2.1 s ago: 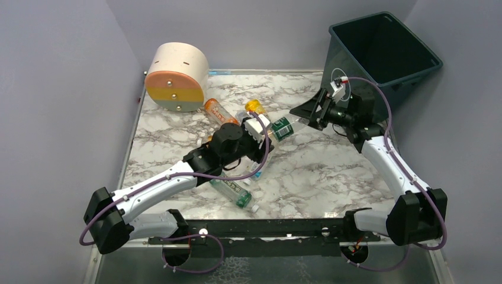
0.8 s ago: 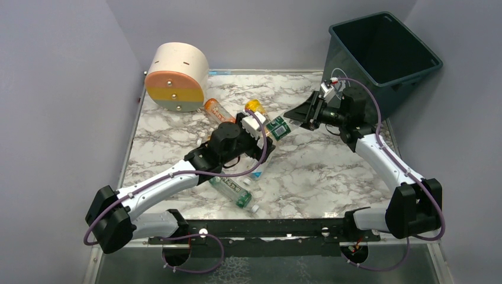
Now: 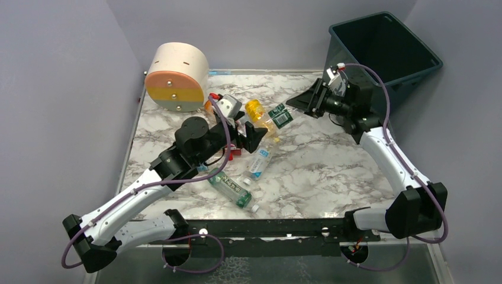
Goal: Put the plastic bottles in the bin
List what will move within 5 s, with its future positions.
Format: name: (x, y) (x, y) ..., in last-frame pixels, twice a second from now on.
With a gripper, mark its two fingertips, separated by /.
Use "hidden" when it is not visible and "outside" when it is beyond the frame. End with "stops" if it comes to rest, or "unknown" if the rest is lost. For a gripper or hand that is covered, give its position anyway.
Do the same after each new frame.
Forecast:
clear bottle with dark green label: (278, 118) (282, 83) (328, 53) (360, 37) (378, 37) (379, 43) hidden hidden hidden hidden hidden
robot's left gripper: (245, 113)/(266, 128) (240, 112)/(262, 127) (240, 113)/(261, 129) (241, 114)/(263, 130) (244, 116)/(265, 131) (248, 120)/(269, 134) (250, 123)/(270, 136) (251, 129)/(271, 142) (246, 143)/(267, 153) (244, 151)/(264, 160) (245, 155)/(265, 164)
robot's right gripper: (288, 103)/(293, 107) (300, 64)/(307, 68) (350, 34)/(358, 41) (386, 27)/(393, 37) (403, 29)/(409, 41) (400, 32)/(408, 49) (397, 29)/(407, 47) (344, 31)/(355, 40) (303, 77)/(315, 79) (295, 110)/(308, 113) (295, 126)/(309, 130)

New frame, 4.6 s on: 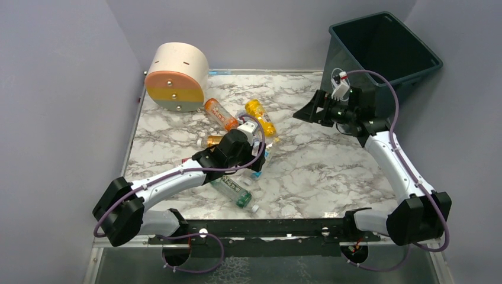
clear bottle with blue and white label: (260, 161) (261, 161) (262, 161) (264, 159) (264, 158) (271, 154) (276, 158) (278, 161) stops
robot's left gripper: (245, 151)/(265, 160) (245, 156)/(265, 165) (248, 165)/(267, 175) (253, 165)/(266, 171) (254, 165)/(266, 171) (261, 161)/(272, 167) (268, 162)/(277, 169) (269, 164)/(279, 171) (272, 164)/(281, 172) (269, 163)/(281, 174) (265, 157)/(283, 172)
robot's right gripper: (295, 115)/(308, 118) (295, 127)/(309, 130) (295, 134)/(309, 138) (295, 135)/(308, 139) (295, 135)/(308, 139) (293, 135)/(305, 138) (289, 140)/(299, 145) (286, 143)/(296, 147) (284, 146)/(293, 150) stops

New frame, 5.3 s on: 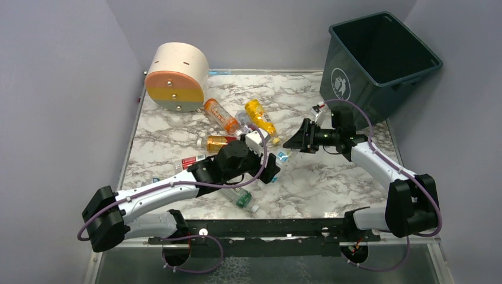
clear bottle with blue and white label: (278, 162) (279, 162) (278, 153) (278, 133) (279, 104) (331, 60) (348, 49) (366, 39) (378, 33) (373, 51) (368, 62)
robot's right gripper: (284, 146)/(291, 149) (285, 145)/(291, 148) (285, 136)/(291, 139) (288, 115)/(295, 116) (291, 86)/(299, 88) (347, 47)/(353, 54) (377, 30)/(379, 39) (399, 20)/(404, 31) (400, 25)/(406, 37) (395, 24)/(404, 41) (383, 19)/(393, 34)

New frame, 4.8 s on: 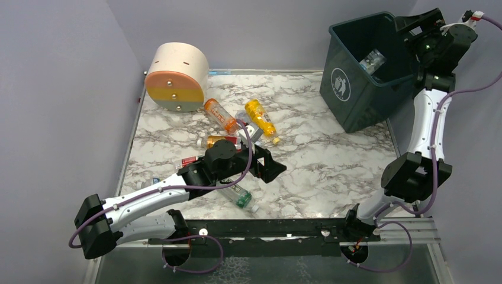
robot's left gripper: (270, 153)/(286, 167) (270, 153)/(286, 167) (266, 156)/(282, 169) (256, 158)/(274, 167) (243, 161)/(262, 167) (236, 154)/(256, 158) (228, 144)/(245, 144) (215, 141)/(232, 138) (215, 143)/(232, 140) (216, 145)/(233, 142) (218, 146)/(234, 143)
robot's right gripper: (397, 19)/(407, 35) (341, 25)/(353, 35) (297, 65)/(310, 67) (285, 105)/(298, 106) (283, 120)/(297, 121) (280, 130)/(294, 130) (274, 124)/(290, 124) (265, 119)/(280, 116) (261, 121)/(276, 117) (256, 121)/(270, 116) (257, 120)/(268, 117)

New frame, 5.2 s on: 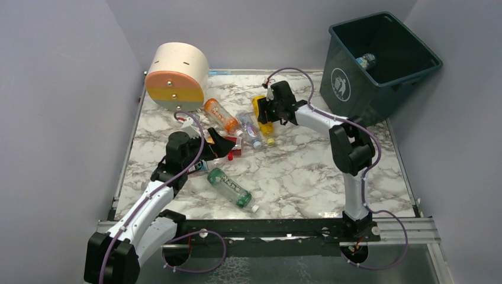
yellow bottle: (264, 118) (265, 103) (269, 75) (299, 48) (342, 27) (381, 27) (381, 54) (381, 79) stops
robot's right gripper: (259, 119)/(269, 116) (260, 108)/(270, 104) (264, 78)/(276, 74) (291, 40)/(305, 37) (347, 13)/(363, 15) (394, 10)/(408, 17) (382, 27)/(399, 38) (374, 28)/(392, 40) (308, 41)/(326, 45) (256, 102)/(274, 98) (258, 132)/(274, 127)

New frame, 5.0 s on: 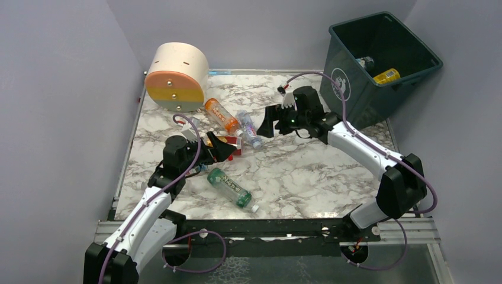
small clear bottle with purple label: (249, 129) (249, 129) (249, 129) (248, 129) (249, 129) (250, 129) (252, 128) (253, 128) (253, 125) (255, 120) (258, 104)
robot's right gripper: (258, 132)/(274, 127) (261, 149)/(276, 144) (257, 153)/(269, 148) (251, 139)/(265, 133) (246, 130)/(261, 125) (245, 132)/(260, 126) (247, 132)/(258, 128) (248, 132)/(258, 128) (248, 130)/(259, 126) (250, 124)/(261, 120) (253, 112)/(264, 107)

